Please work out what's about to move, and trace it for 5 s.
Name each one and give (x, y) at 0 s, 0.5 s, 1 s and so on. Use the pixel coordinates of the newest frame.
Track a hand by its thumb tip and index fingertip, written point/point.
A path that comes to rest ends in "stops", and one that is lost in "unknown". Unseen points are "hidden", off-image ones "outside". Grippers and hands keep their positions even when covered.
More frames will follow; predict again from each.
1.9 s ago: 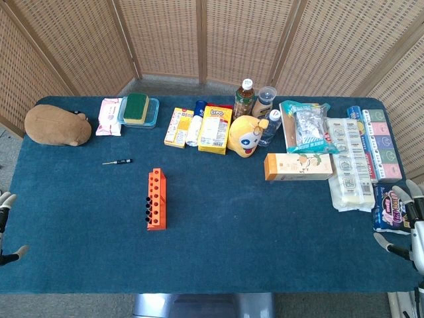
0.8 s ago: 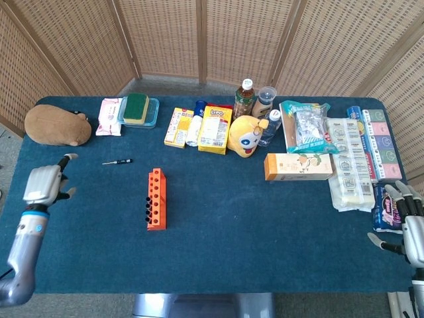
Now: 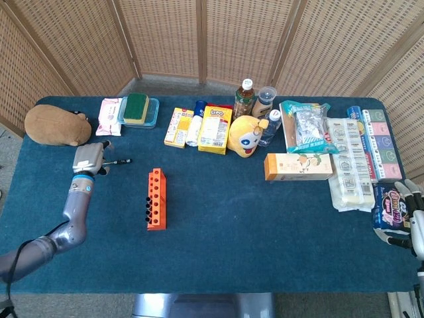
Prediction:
small black screwdriver: (119, 162) (119, 162) (119, 162) (119, 162) (119, 162) hidden (124, 163) (117, 164) (114, 170) (125, 180) (140, 187)
left hand: (108, 168)/(113, 149) (123, 165)/(128, 151) (126, 165)/(130, 155) (127, 164)/(131, 158) (128, 164)/(131, 160) (126, 165)/(129, 161) (125, 165)/(128, 161) (114, 164)/(117, 161) (108, 169)/(111, 166) (115, 180)/(119, 176) (131, 187)/(136, 184)
right hand: (375, 229)/(396, 183) (381, 230)/(402, 182) (382, 230)/(404, 182) (383, 231)/(406, 182) (383, 231)/(407, 182) (383, 231)/(407, 182) (382, 231)/(406, 182) (377, 233)/(399, 184) (378, 232)/(400, 184) (387, 229)/(412, 182) (391, 227)/(419, 181)

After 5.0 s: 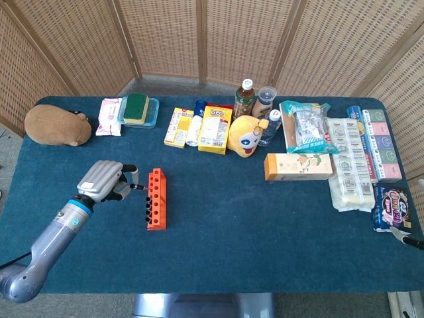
small black screwdriver: (140, 187) (141, 193) (140, 192) (141, 192) (142, 193) (143, 194) (143, 194) (145, 194) (150, 192) stops
left hand: (131, 187)/(136, 184) (133, 193)/(137, 190) (132, 192)/(136, 190) (134, 192)/(138, 189) (136, 193)/(140, 190) (136, 194)/(140, 191) (137, 194)/(141, 191) (138, 193)/(142, 189) (140, 193)/(148, 180) (140, 196)/(148, 183) (140, 200)/(148, 187)

